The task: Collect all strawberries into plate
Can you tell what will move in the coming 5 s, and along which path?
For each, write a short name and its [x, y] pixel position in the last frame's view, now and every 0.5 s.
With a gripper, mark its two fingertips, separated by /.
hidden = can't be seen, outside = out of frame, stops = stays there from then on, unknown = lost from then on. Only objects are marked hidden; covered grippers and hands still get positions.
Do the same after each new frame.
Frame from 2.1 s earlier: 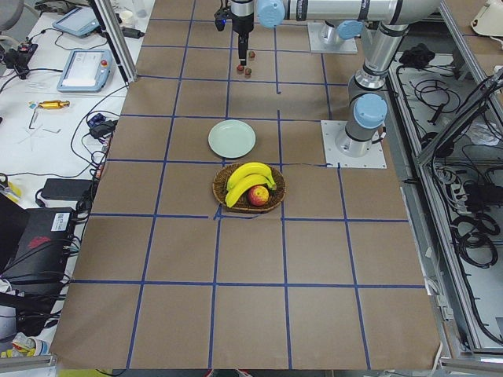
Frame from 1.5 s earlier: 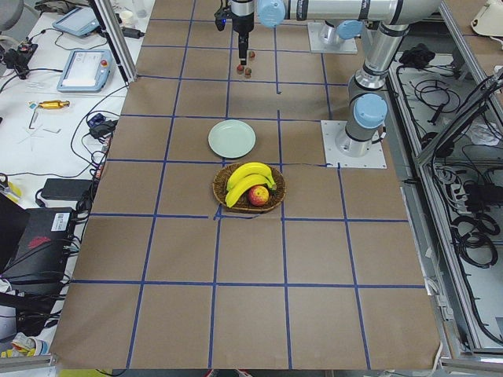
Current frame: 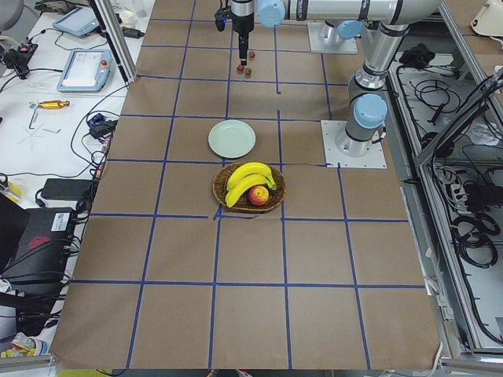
robot's right gripper: [244, 3]/outside [246, 6]/outside [247, 11]/outside [250, 28]/[248, 16] [257, 43]/[253, 31] [258, 52]/[253, 42] [258, 54]/[252, 44] [258, 57]/[253, 48] [258, 59]/[251, 50] [255, 57]/[253, 53] [250, 53]/[248, 49]

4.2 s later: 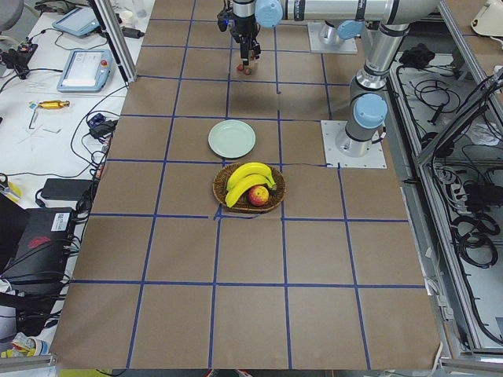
red strawberry: [251, 54] [251, 53] [245, 50] [240, 50] [242, 61] [244, 72] [245, 78] [247, 83] [248, 87] stops
robot's right gripper: [257, 59]/[251, 50] [255, 57]/[253, 53] [247, 50]/[245, 47] [243, 54]/[242, 51] [244, 65]/[243, 63] [244, 78]/[243, 75] [246, 84]/[244, 82] [249, 87]/[247, 85] [251, 85]/[245, 76] [242, 66]/[238, 55] [241, 62]/[240, 50]

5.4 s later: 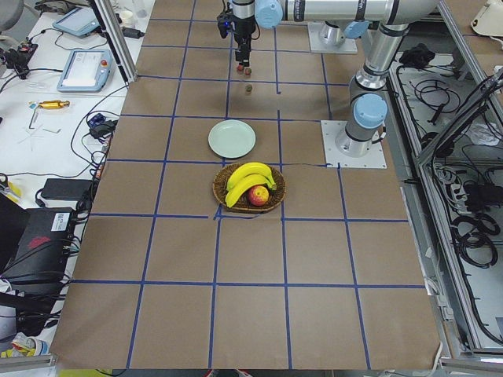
red strawberry: [248, 71] [248, 71] [248, 71] [248, 71] [248, 71] [245, 69] [242, 66] [238, 62] [238, 68] [238, 78] [240, 85]
robot's right gripper: [241, 65]/[247, 53] [236, 66]/[248, 57] [239, 68]/[253, 61] [236, 71]/[251, 65] [238, 72]/[253, 67] [242, 73]/[252, 70] [240, 70]/[245, 68] [236, 64]/[242, 62] [236, 75]/[241, 73] [236, 85]/[241, 82] [238, 88]/[242, 85]

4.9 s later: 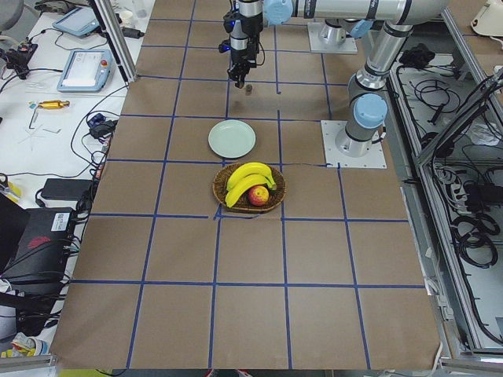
red strawberry: [239, 84] [244, 89] [249, 93] [254, 98] [257, 98] stops
robot's left gripper: [254, 69]/[256, 56] [252, 78]/[252, 64] [242, 88]/[240, 72] [238, 89]/[236, 72] [238, 82]/[236, 67] [242, 75]/[240, 60] [246, 73]/[244, 59] [247, 74]/[245, 61] stops
robot's right gripper: [237, 87]/[242, 85] [239, 90]/[244, 87] [242, 92]/[247, 89] [241, 93]/[249, 88] [237, 78]/[248, 70] [238, 66]/[246, 54] [239, 60]/[244, 47] [231, 61]/[237, 48] [232, 70]/[239, 59] [237, 73]/[243, 62] [240, 71]/[242, 66]

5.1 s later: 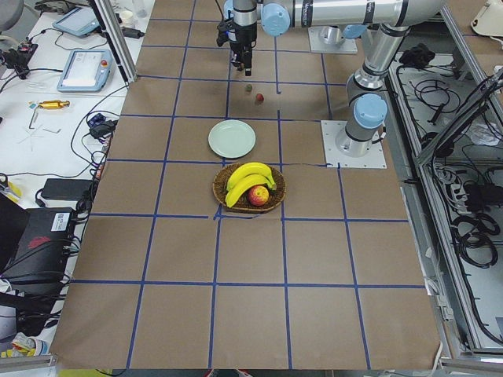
red strawberry: [240, 68] [238, 73] [236, 77] [235, 84] [236, 92] [236, 98] stops
robot's left gripper: [248, 77]/[247, 64] [248, 77]/[247, 64] [247, 75]/[246, 62] [247, 74]/[246, 61] [247, 74]/[246, 61] [247, 74]/[246, 61] [247, 74]/[246, 61] [247, 74]/[246, 61] [242, 76]/[241, 63] [241, 78]/[241, 65] [238, 83]/[239, 69]
robot's right gripper: [239, 71]/[242, 67] [233, 65]/[235, 61] [235, 76]/[238, 72] [236, 89]/[238, 85] [238, 94]/[240, 91] [237, 92]/[243, 82] [234, 65]/[238, 53] [235, 28]/[237, 14] [235, 8]/outside outside outside

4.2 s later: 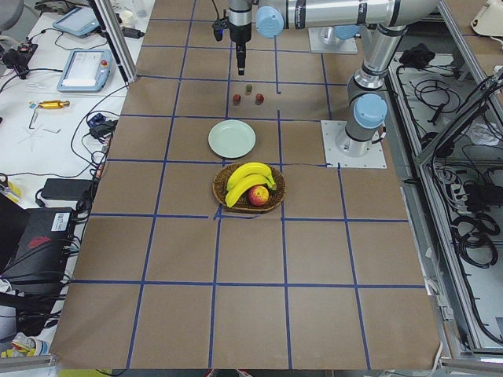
robot's left gripper: [241, 76]/[241, 63] [239, 79]/[240, 67] [238, 84]/[240, 71] [234, 90]/[236, 76] [230, 95]/[234, 81] [230, 100]/[234, 87] [231, 103]/[235, 89] [233, 104]/[236, 92] [236, 105]/[239, 96] stops
robot's right gripper: [238, 5]/outside outside outside outside [258, 2]/outside [259, 3]/outside [259, 5]/outside stops

